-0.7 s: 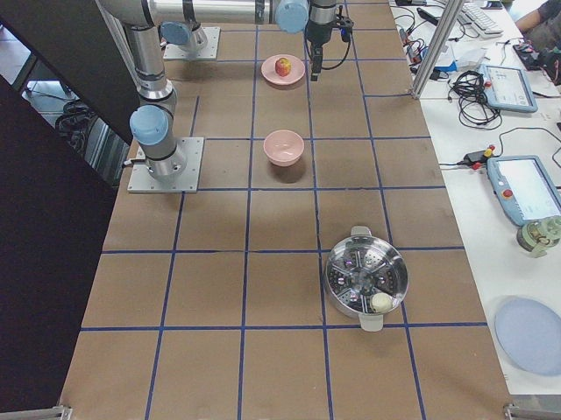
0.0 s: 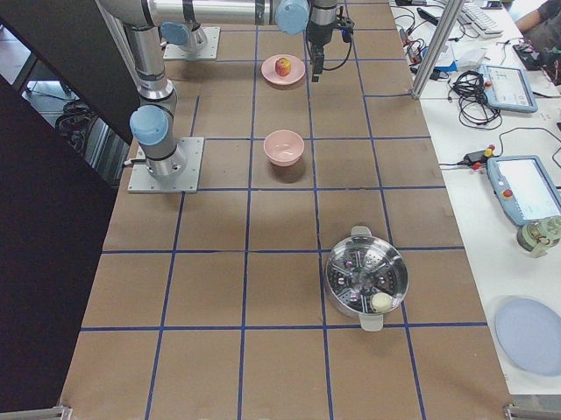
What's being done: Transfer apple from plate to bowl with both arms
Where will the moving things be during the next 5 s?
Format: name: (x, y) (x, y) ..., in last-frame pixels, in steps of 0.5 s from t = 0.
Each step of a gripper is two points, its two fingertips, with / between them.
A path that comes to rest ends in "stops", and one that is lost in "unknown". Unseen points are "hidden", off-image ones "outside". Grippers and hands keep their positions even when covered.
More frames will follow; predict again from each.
red-yellow apple: (283, 66) hidden hidden hidden (283, 57) (284, 47) (286, 33) hidden hidden hidden hidden
pink bowl: (284, 148) (284, 148) (284, 148) (284, 148) (284, 148) (289, 131) (295, 109) (295, 106) (292, 106) stops
left gripper: outside outside outside outside (288, 62)/(287, 55) (290, 51)/(288, 44) (292, 37)/(291, 31) (295, 42)/(292, 36) (297, 51)/(292, 45) (300, 61)/(293, 55) (298, 86)/(289, 78)
right gripper: (316, 81)/(315, 73) (314, 105)/(313, 96) (310, 127)/(309, 118) (299, 146)/(298, 139) (288, 164)/(287, 159) (289, 150)/(288, 146) (294, 128)/(293, 123) (301, 118)/(300, 113) (309, 112)/(308, 105) (316, 106)/(316, 97) (316, 95)/(316, 86)

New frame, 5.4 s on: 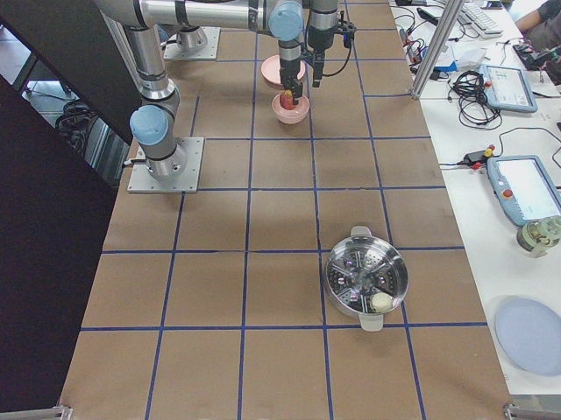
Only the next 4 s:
left gripper: (296, 103)/(287, 94) (296, 96)/(286, 86) (295, 89)/(286, 78) outside outside outside outside outside outside
right gripper: (316, 87)/(316, 79) (316, 89)/(316, 80) (315, 90)/(315, 81) (312, 87)/(312, 78) (308, 84)/(308, 75) (304, 81)/(304, 72) (305, 80)/(305, 71) stops

